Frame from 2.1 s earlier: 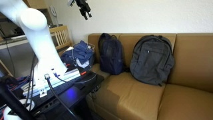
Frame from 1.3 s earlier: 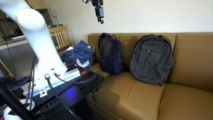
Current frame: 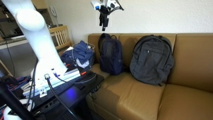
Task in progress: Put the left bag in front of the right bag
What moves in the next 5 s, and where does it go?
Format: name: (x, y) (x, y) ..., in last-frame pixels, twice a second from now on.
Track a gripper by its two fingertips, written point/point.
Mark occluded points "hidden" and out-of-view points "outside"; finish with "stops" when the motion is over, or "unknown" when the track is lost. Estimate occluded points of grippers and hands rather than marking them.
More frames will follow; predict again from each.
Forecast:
gripper: (104, 31)/(101, 26) (113, 24)/(108, 22) (121, 20)/(114, 19) (119, 19)/(112, 17) (110, 26)/(102, 25) (104, 27)/(98, 26) (105, 26)/(99, 25) (106, 34)/(102, 32) (106, 37)/(104, 34) (112, 38)/(111, 34) (114, 38)/(114, 34)

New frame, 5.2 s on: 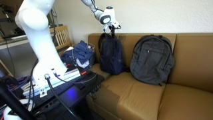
navy blue backpack: (111, 55) (111, 55) (111, 55) (113, 54) (117, 52) (117, 49) (114, 44) (122, 46) (133, 52) (143, 58) (148, 58)
gripper: (114, 38)/(114, 35) (115, 38)/(115, 37) (115, 38)/(115, 38) (114, 35)/(114, 34) (117, 30)/(116, 30) (114, 25)/(113, 25) (109, 15)/(109, 15) outside outside (144, 28)/(144, 28) (148, 38)/(148, 38)

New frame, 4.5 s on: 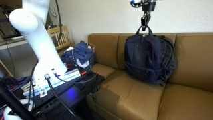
navy blue backpack: (144, 58) (148, 58) (152, 57) (145, 58) (137, 61) (147, 64) (150, 65) (150, 64) stops
gripper: (144, 31)/(144, 31) (148, 37)/(149, 37) (151, 30)/(152, 30) (142, 28)/(143, 28) (137, 31)/(137, 32) (143, 34)/(143, 35) (150, 41)/(150, 41) (152, 38)/(152, 38) (151, 38)/(152, 38) (152, 39)/(152, 38) (156, 36)/(156, 32)

